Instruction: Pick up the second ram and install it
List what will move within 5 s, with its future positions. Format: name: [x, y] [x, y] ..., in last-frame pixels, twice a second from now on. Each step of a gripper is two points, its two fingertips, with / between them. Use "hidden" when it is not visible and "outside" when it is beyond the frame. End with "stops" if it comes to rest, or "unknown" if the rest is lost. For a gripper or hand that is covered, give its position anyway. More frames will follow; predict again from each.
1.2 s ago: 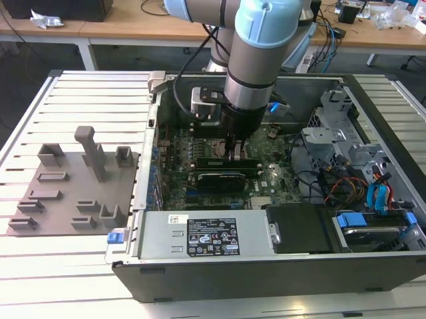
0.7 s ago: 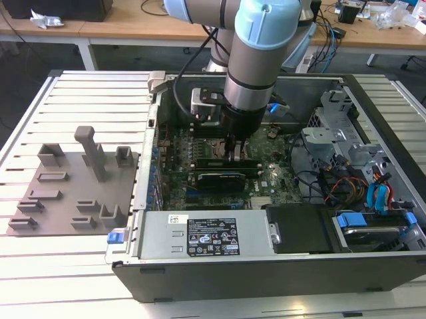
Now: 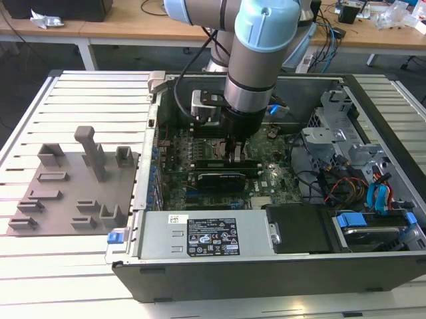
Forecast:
gripper: [228, 162]/[228, 166] [229, 147]/[229, 149] [230, 145]/[230, 145] [231, 145]/[231, 145] [246, 150]/[246, 150] [252, 157]/[252, 157] [252, 158]/[252, 158] [251, 155]/[251, 155] [236, 157]/[236, 157] [210, 159]/[210, 159] [203, 161]/[203, 161]

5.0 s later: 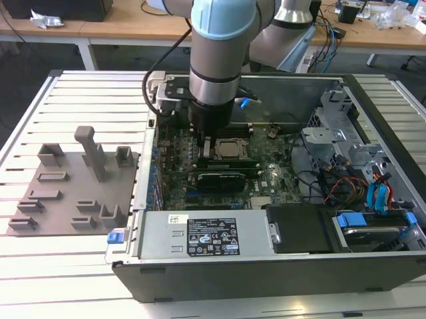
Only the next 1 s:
gripper: [203, 161]/[203, 161] [204, 148]/[204, 148] [212, 141]/[212, 141]

